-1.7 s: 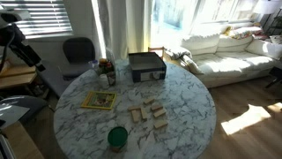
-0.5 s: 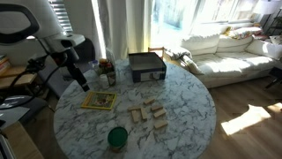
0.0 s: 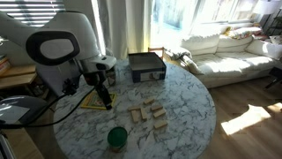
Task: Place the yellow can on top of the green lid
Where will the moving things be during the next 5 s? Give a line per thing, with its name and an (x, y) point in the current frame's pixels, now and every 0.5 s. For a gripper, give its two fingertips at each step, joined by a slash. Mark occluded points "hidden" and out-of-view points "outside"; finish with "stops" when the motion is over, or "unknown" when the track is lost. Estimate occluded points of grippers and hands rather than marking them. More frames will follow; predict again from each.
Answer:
green plastic lid: (118, 136) (118, 136) (118, 136) (118, 136) (118, 136) (118, 136) (118, 136) (121, 137) (124, 137) (124, 136) (109, 123)
gripper: (110, 109)/(103, 99) (109, 111)/(104, 100) (101, 126)/(101, 111) (107, 126)/(108, 110) (111, 125)/(112, 110) (118, 128)/(118, 113) (122, 129)/(123, 120) (125, 129)/(125, 124) (126, 129)/(126, 128) (128, 127)/(128, 127) (112, 116)/(112, 116)

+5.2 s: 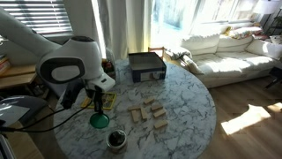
green plastic lid: (100, 121) (89, 115) (93, 116) (94, 121) stops
yellow can: (117, 142) (117, 142) (117, 142) (117, 142) (117, 142) (117, 142) (117, 142) (117, 142) (116, 143) (113, 142) (101, 135)
gripper: (101, 113)/(101, 113) (90, 108)/(90, 107) (93, 109)/(93, 109) (94, 114)/(93, 110) (103, 111)/(99, 100) (117, 114)/(113, 100) (119, 127)/(116, 112) (118, 140)/(116, 126) (114, 139)/(114, 132) (114, 134)/(113, 132) (100, 127)/(100, 126)

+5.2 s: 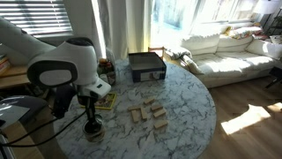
green plastic lid: (94, 121) (94, 121) (94, 121) (94, 121) (94, 121) (94, 121) (94, 121) (94, 121) (94, 122) (96, 122) (101, 119)
yellow can: (94, 131) (80, 119) (78, 112) (83, 114) (87, 115) (90, 117) (91, 117) (93, 118) (93, 119) (95, 118) (101, 116)
gripper: (93, 122)/(93, 121) (77, 111)/(76, 110) (75, 106)/(74, 105) (80, 105)/(79, 104) (83, 110)/(82, 109) (86, 110)/(86, 109) (87, 113)/(86, 112) (89, 112)/(88, 110) (89, 113)/(89, 112) (90, 113)/(90, 112) (97, 111)/(97, 109)

